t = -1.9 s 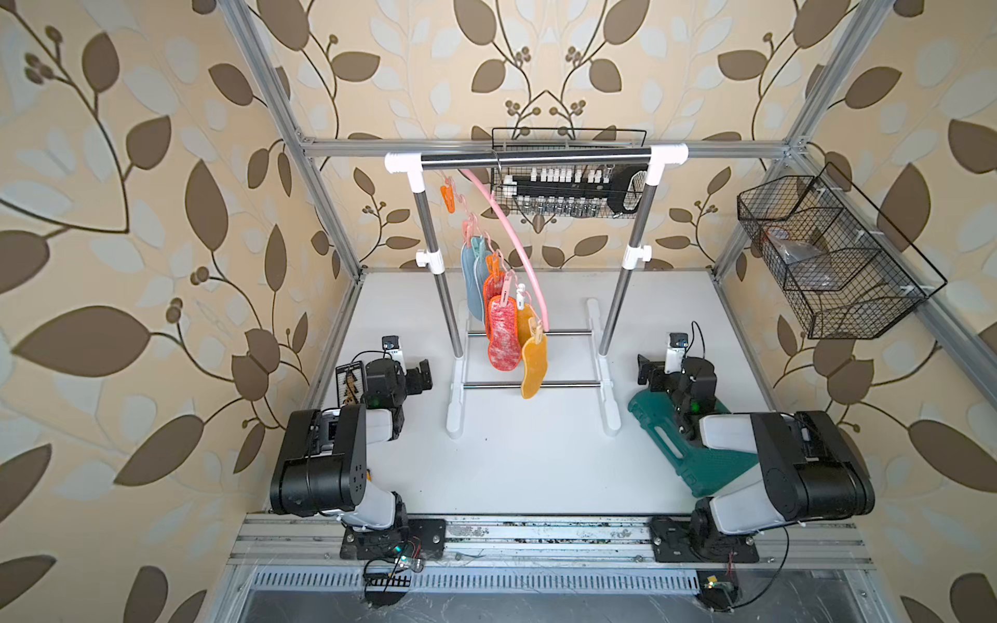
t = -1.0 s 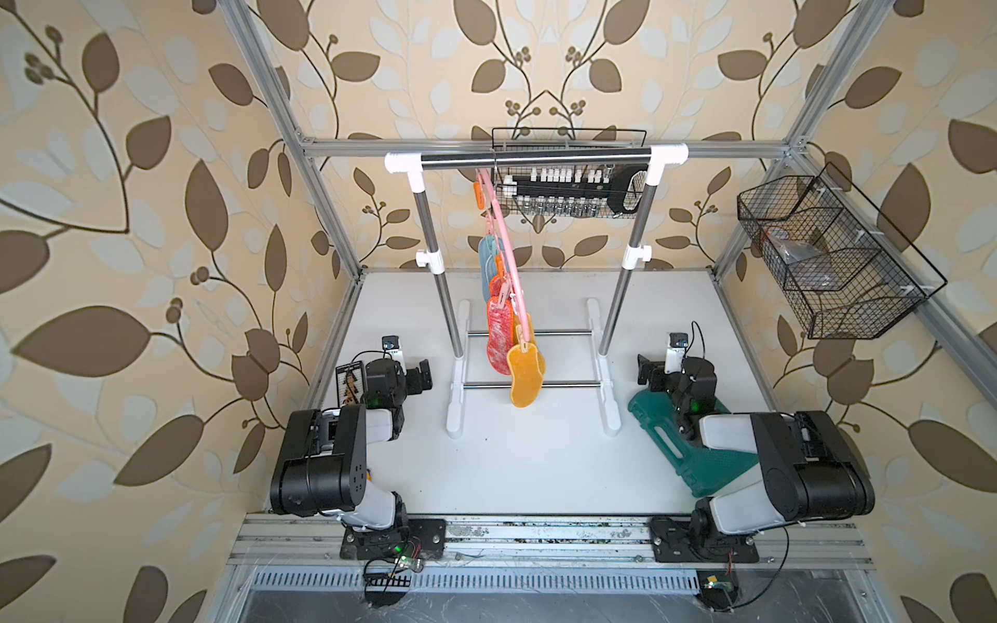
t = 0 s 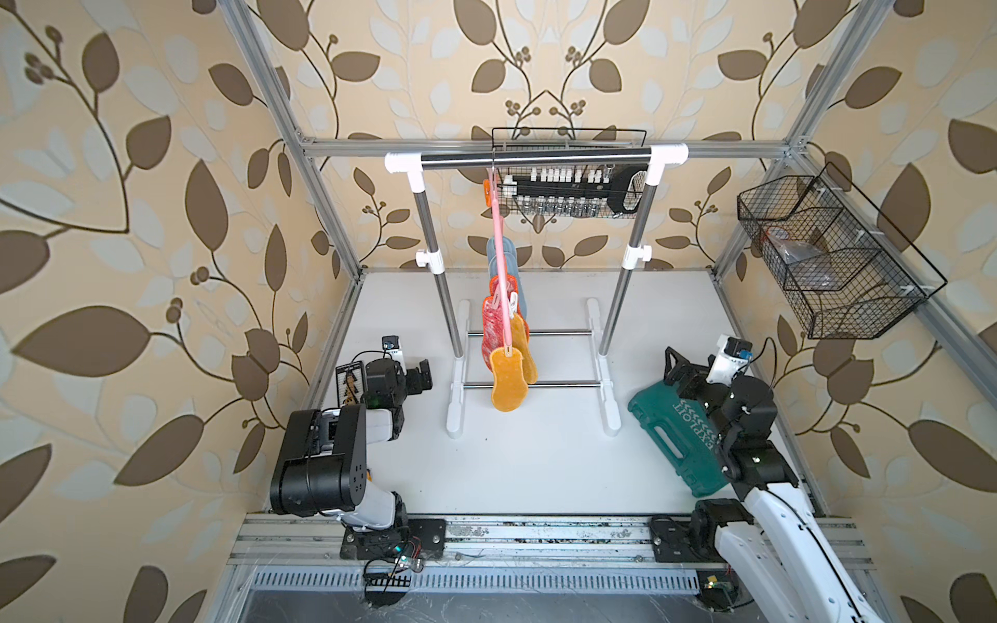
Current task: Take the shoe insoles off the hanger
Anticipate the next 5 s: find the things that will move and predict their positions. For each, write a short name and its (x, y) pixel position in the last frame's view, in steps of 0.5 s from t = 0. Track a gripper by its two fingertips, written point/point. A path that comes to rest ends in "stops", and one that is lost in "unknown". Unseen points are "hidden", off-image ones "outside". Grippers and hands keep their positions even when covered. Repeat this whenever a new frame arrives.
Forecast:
yellow insole: (508, 378) (519, 374) (535, 372) (541, 364) (554, 357) (552, 358) (548, 366) (545, 375) (542, 393) (496, 379) (490, 395)
yellow insole: (522, 349) (519, 344) (529, 341) (533, 336) (537, 331) (537, 332) (535, 336) (536, 342) (528, 348) (513, 345) (506, 357)
robot's left gripper: (388, 366)/(425, 362) (385, 341)/(423, 339) (408, 383)/(442, 396) (406, 385)/(440, 399) (411, 387)/(443, 403) (413, 388)/(444, 405) (414, 389)/(445, 406) stops
robot's right gripper: (668, 350)/(707, 358) (664, 366)/(697, 380) (611, 383)/(640, 375) (563, 407)/(582, 374) (552, 392)/(570, 357) (555, 376)/(573, 339) (541, 384)/(547, 345) (537, 380)/(537, 365) (542, 398)/(540, 371) (535, 394)/(533, 376) (503, 373)/(511, 352)

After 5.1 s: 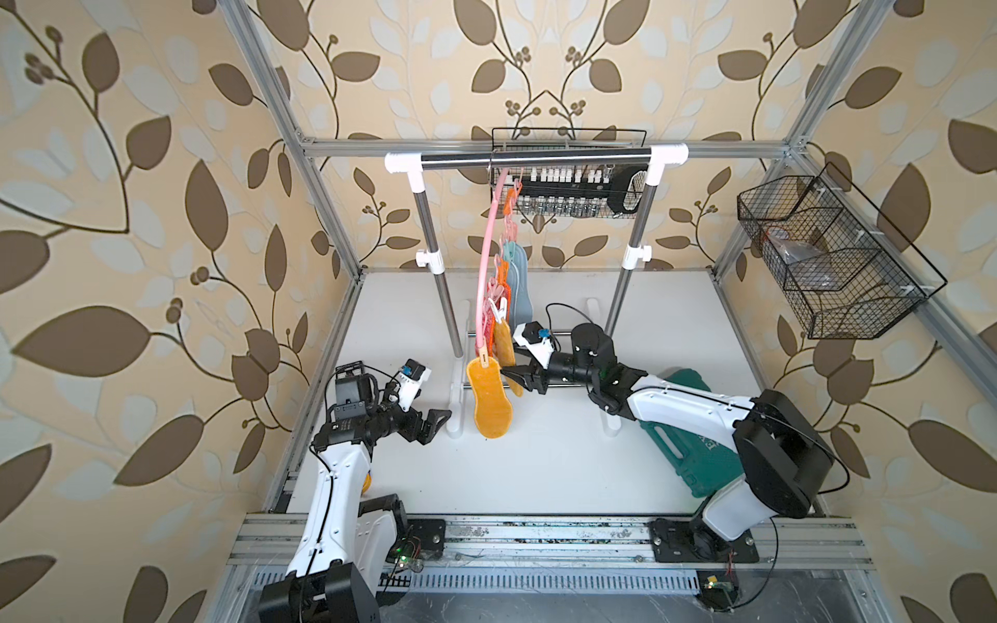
yellow insole: (489, 397) (491, 374) (519, 399) (517, 384) (529, 383) (540, 373) (541, 392) (518, 383) (490, 383) (506, 384) (516, 384)
yellow insole: (505, 358) (511, 355) (527, 368) (532, 357) (540, 354) (548, 354) (556, 355) (541, 360) (517, 355) (510, 355) (499, 352)
robot's right gripper: (499, 368)/(508, 348) (501, 354)/(502, 352) (513, 364)/(517, 355) (525, 363)/(526, 361) (536, 363)/(538, 359) (543, 355)/(544, 353) (552, 360)/(553, 359) (538, 378)/(540, 363) (531, 389)/(534, 362) (512, 398)/(512, 368) (500, 377)/(500, 375)

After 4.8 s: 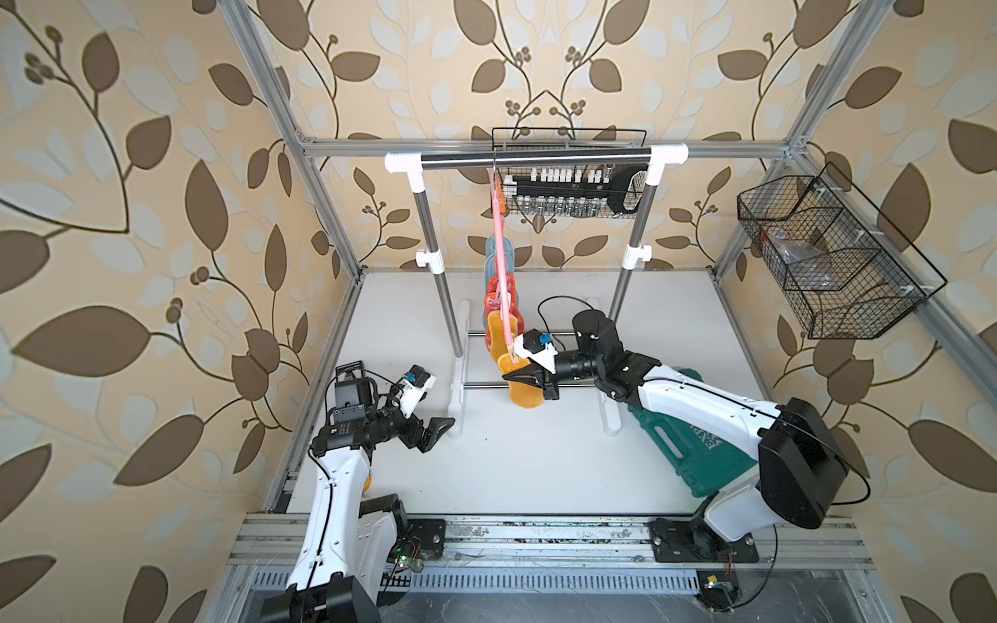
yellow insole: (522, 380) (504, 392) (491, 396) (481, 393) (477, 392) (478, 398) (478, 404) (478, 407) (478, 409) (479, 415) (481, 422)
yellow insole: (502, 349) (493, 358) (492, 369) (489, 367) (489, 364) (496, 366) (498, 371) (496, 367) stops
robot's left gripper: (425, 395)/(452, 421) (436, 393)/(458, 427) (453, 378)/(464, 420) (471, 385)/(475, 429) (474, 403)/(475, 416) (474, 412)/(474, 414) (474, 419)/(474, 421) (475, 424)/(475, 426) (474, 426)/(475, 427) (474, 432)/(474, 434) (468, 435)/(469, 437)
robot's right gripper: (503, 377)/(504, 375) (490, 380)/(490, 378) (471, 386)/(471, 384) (464, 373)/(464, 372) (459, 374)/(459, 373) (464, 388)/(466, 368) (485, 387)/(485, 358) (487, 382)/(488, 359) (485, 373)/(487, 357) stops

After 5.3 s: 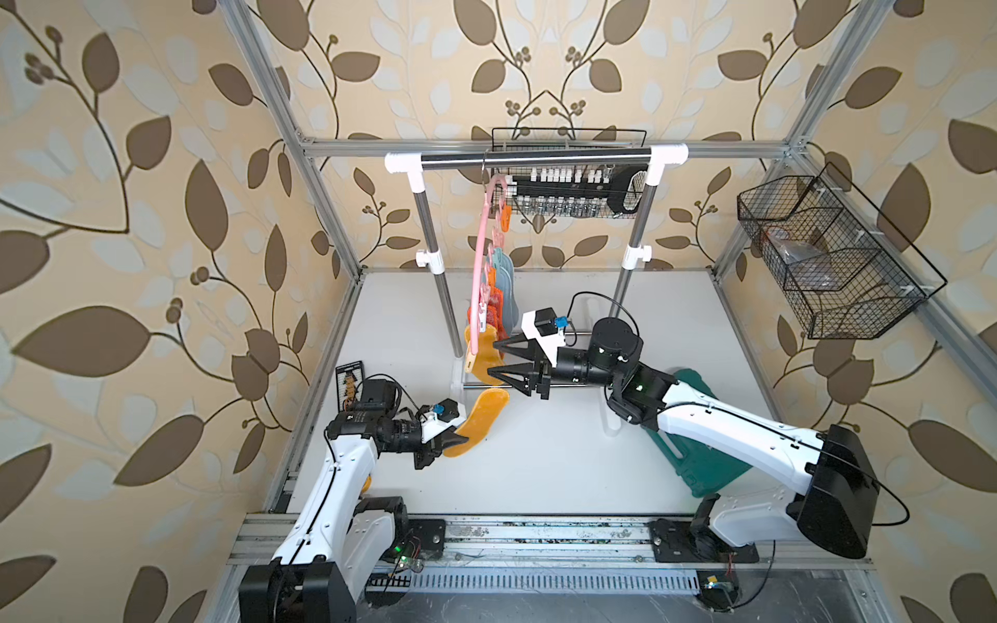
yellow insole: (480, 422) (478, 425) (478, 425) (478, 425) (478, 425) (478, 425) (478, 425) (478, 426) (480, 421) (486, 405) (491, 399)
yellow insole: (486, 357) (484, 363) (495, 362) (483, 360) (495, 361) (418, 343) (407, 326) (404, 322) (409, 325) (428, 343) (403, 329)
pink clip hanger: (486, 266) (485, 266) (488, 266) (485, 268) (481, 266) (435, 248) (427, 245) (425, 242) (426, 241) (435, 245) (425, 240)
metal clothes rack: (534, 280) (534, 280) (534, 280) (534, 280) (520, 273) (511, 260) stops
green tool case: (695, 433) (695, 433) (695, 433) (695, 433) (695, 433) (695, 433) (695, 433) (704, 431) (715, 431) (728, 433) (728, 433)
robot's left gripper: (466, 437)/(466, 439) (466, 439)/(466, 441) (466, 440)/(466, 442) (466, 441)/(466, 442) (466, 441)/(466, 442) (466, 441)/(466, 443) (466, 441)/(466, 443) (466, 441)/(466, 443) (467, 443)/(467, 445) (478, 421)/(478, 423) (486, 417)/(486, 419)
robot's right gripper: (488, 371)/(493, 347) (516, 395)/(524, 369) (589, 380)/(610, 378) (598, 408)/(616, 408) (594, 394)/(607, 394) (585, 379)/(597, 379) (582, 375)/(605, 378) (601, 401)/(625, 406) (633, 389)/(657, 401) (608, 387)/(627, 387) (541, 441)/(544, 406)

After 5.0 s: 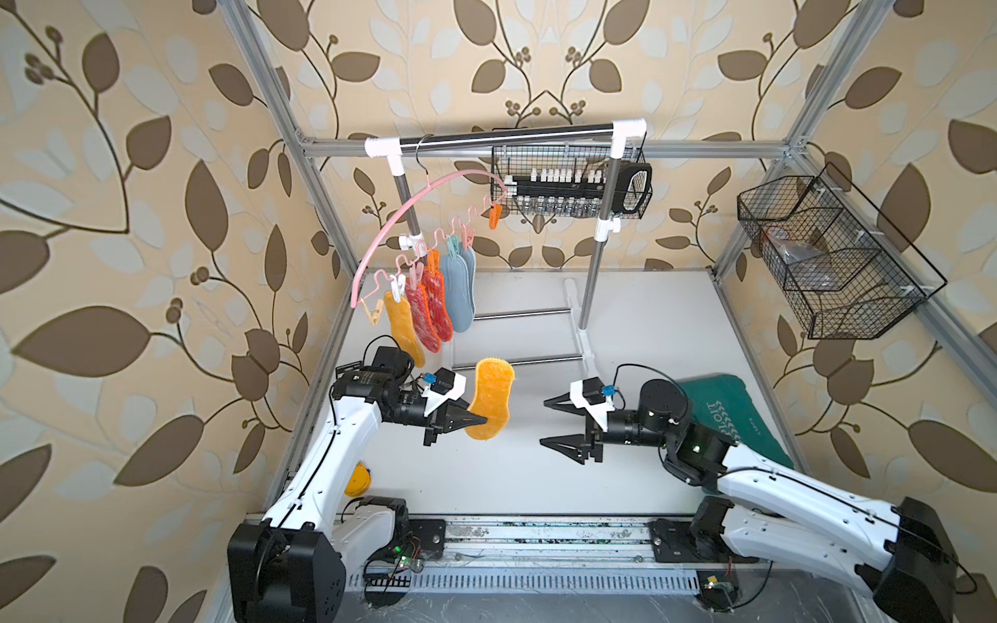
yellow insole: (491, 399) (489, 400) (502, 413) (571, 427) (611, 443) (623, 445) stops
robot's left gripper: (486, 417)/(486, 419) (486, 420)/(486, 422) (487, 401)/(483, 447) (472, 419)/(476, 460) (453, 418)/(466, 456) (451, 414)/(465, 452) (451, 414)/(465, 452) (451, 416)/(464, 456) (441, 422)/(457, 461) stops
robot's right gripper: (541, 441)/(544, 406) (489, 421)/(492, 392) (498, 410)/(498, 408) (568, 414)/(569, 414) (612, 424)/(613, 425) (618, 430)/(633, 434) (622, 426)/(642, 430) (624, 393)/(645, 395) (623, 398)/(643, 400) (612, 395)/(641, 397) (640, 366)/(678, 376)

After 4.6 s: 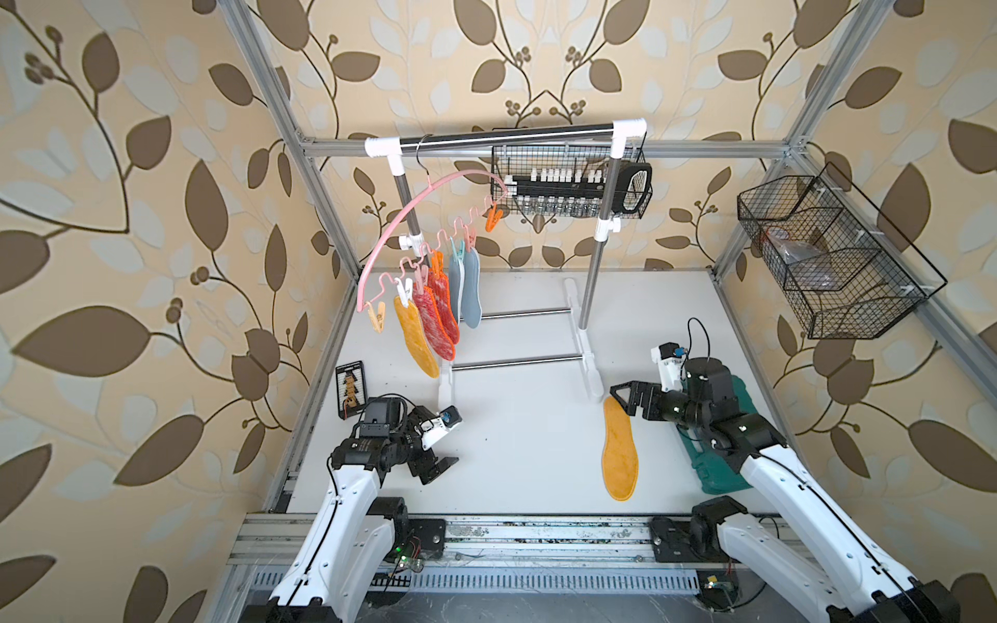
yellow insole: (414, 336) (414, 336) (414, 336) (414, 335) (414, 336) (414, 335) (414, 335) (417, 336) (423, 338) (434, 336) (441, 337)
robot's left gripper: (437, 421)/(455, 459) (437, 422)/(455, 460) (438, 426)/(455, 463) (438, 429)/(455, 464) (437, 429)/(455, 464) (437, 430)/(454, 465) (437, 431)/(454, 467) (438, 433)/(454, 468) (438, 437)/(454, 473) (441, 418)/(455, 456) (438, 383)/(455, 418)
robot's right gripper: (612, 390)/(642, 393) (646, 364)/(685, 374) (607, 368)/(638, 354) (578, 390)/(602, 355) (501, 394)/(520, 349) (437, 369)/(456, 336) (413, 355)/(429, 331) (413, 353)/(418, 345) (427, 355)/(428, 353) (439, 350)/(440, 349) (447, 344)/(448, 342)

